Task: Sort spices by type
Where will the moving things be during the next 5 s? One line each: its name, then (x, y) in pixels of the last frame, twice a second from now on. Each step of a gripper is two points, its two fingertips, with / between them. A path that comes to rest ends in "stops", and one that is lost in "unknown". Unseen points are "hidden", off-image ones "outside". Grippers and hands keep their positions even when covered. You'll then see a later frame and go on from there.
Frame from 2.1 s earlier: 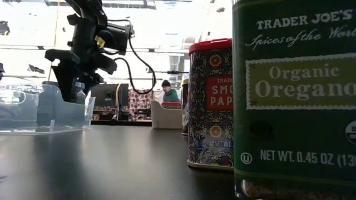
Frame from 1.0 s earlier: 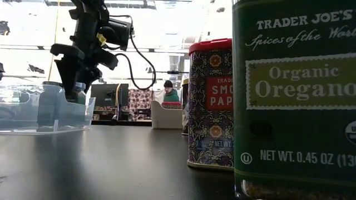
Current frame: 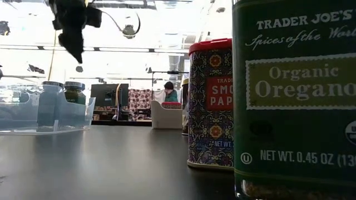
smoked paprika tin with red lid: (222, 104) (222, 104) (222, 104) (222, 104) (222, 104) (222, 104) (222, 104) (222, 104) (225, 104) (237, 101) (212, 32)
green-labelled oregano jar: (303, 93) (303, 93) (303, 93) (303, 93) (303, 93) (303, 93) (303, 93) (303, 93) (319, 93) stops
robot's left gripper: (81, 62)/(81, 52) (109, 35)/(93, 8) (102, 18)/outside outside (49, 18)/outside (44, 40)/outside (43, 43)/outside (43, 43)/outside (42, 45)/outside (42, 45)/outside (62, 51)/(23, 22)
robot's right gripper: (255, 45)/(273, 60) (251, 45)/(270, 59) (233, 1)/(249, 31) outside outside/(172, 31) (181, 36)/(211, 69) (190, 57)/(216, 88) (186, 53)/(213, 87) (195, 97)/(223, 118) (210, 100)/(227, 110) (199, 19)/(204, 34)

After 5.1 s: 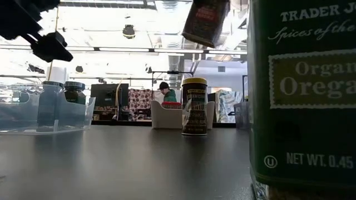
smoked paprika tin with red lid: (207, 18) (198, 53) (197, 87) (199, 92) hidden hidden hidden hidden hidden hidden hidden
robot's left gripper: (69, 55)/(37, 29) (87, 59)/(72, 38) (87, 59)/(72, 38) (88, 60)/(74, 39) (88, 60)/(74, 39) (88, 60)/(74, 39) (88, 60)/(74, 39) (87, 61)/(73, 42) (81, 59)/(57, 38) (79, 57)/(47, 37) (79, 57)/(47, 36)
robot's right gripper: (197, 15)/(201, 28) (188, 53)/(189, 56) (188, 80)/(187, 83) (191, 91)/(189, 94) (191, 106)/(191, 108) (190, 105)/(189, 108) (190, 104)/(190, 107) (189, 77)/(191, 82) (207, 45)/(214, 51) (263, 17)/(275, 31) (284, 12)/(300, 32)

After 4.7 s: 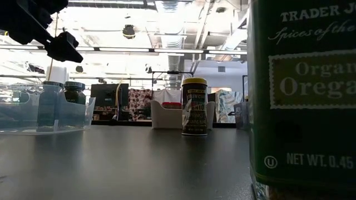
robot's left gripper: (79, 57)/(47, 37) (78, 58)/(48, 35) (78, 58)/(49, 35) (77, 58)/(50, 33) (77, 59)/(50, 33) (77, 59)/(50, 33) (77, 59)/(50, 33) (77, 59)/(50, 33) (82, 58)/(57, 36) (101, 48)/(88, 32) (108, 55)/(103, 44)
robot's right gripper: (263, 0)/(276, 23) (309, 4)/(322, 30) outside outside outside outside outside outside (354, 2)/outside (251, 30)/(265, 43) (260, 62)/(273, 69)

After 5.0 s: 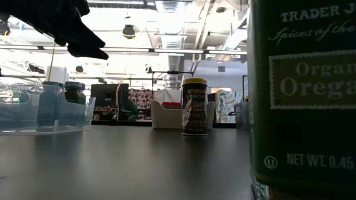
robot's left gripper: (108, 55)/(103, 44) (109, 59)/(109, 50) (109, 59)/(109, 50) (109, 59)/(109, 50) (108, 61)/(108, 52) (105, 65)/(105, 56) (105, 65)/(105, 56) (104, 65)/(105, 56) (104, 65)/(105, 56) (104, 65)/(106, 55) (104, 62)/(102, 45)
robot's right gripper: (260, 62)/(273, 69) (266, 85)/(281, 89) (274, 97)/(289, 98) (272, 103)/(287, 105) (272, 103)/(287, 105) (269, 103)/(285, 105) (273, 108)/(289, 110) (270, 108)/(289, 111) (267, 98)/(289, 102) (267, 57)/(291, 67) (276, 54)/(301, 69)

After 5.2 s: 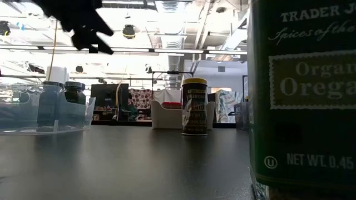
green-labelled oregano jar: (319, 93) (319, 93) (319, 93) (319, 93) (319, 93) (319, 93) (319, 93) (258, 86) hidden hidden (39, 46)
robot's left gripper: (112, 51)/(111, 35) (156, 40)/(161, 19) (218, 8)/outside outside outside (295, 9)/outside (293, 50)/outside (265, 49)/(278, 5) outside (87, 18)/(76, 6) (46, 52)/(31, 43)
robot's right gripper: (299, 59)/(326, 76) (346, 39)/(355, 67) outside outside outside outside outside outside outside (340, 42)/(347, 67) (304, 52)/(324, 72)

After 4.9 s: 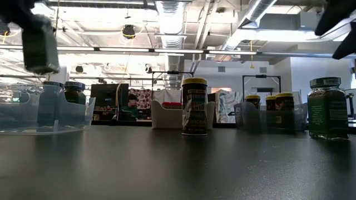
green-labelled oregano jar: (40, 44) (36, 53) (33, 62) (29, 71) (47, 75) (50, 92) (50, 100) (54, 103) stops
robot's left gripper: (52, 40)/(37, 30) (38, 63)/(22, 56) (35, 66)/(19, 61) (40, 63)/(26, 56) (56, 63)/(46, 57) (60, 83)/(51, 77) (59, 91)/(49, 86) (65, 99)/(54, 96) (67, 95)/(57, 92) stops
robot's right gripper: (311, 50)/(329, 71) (287, 57)/(311, 75) (285, 58)/(310, 76) (285, 58)/(310, 76) (286, 59)/(310, 76) stops

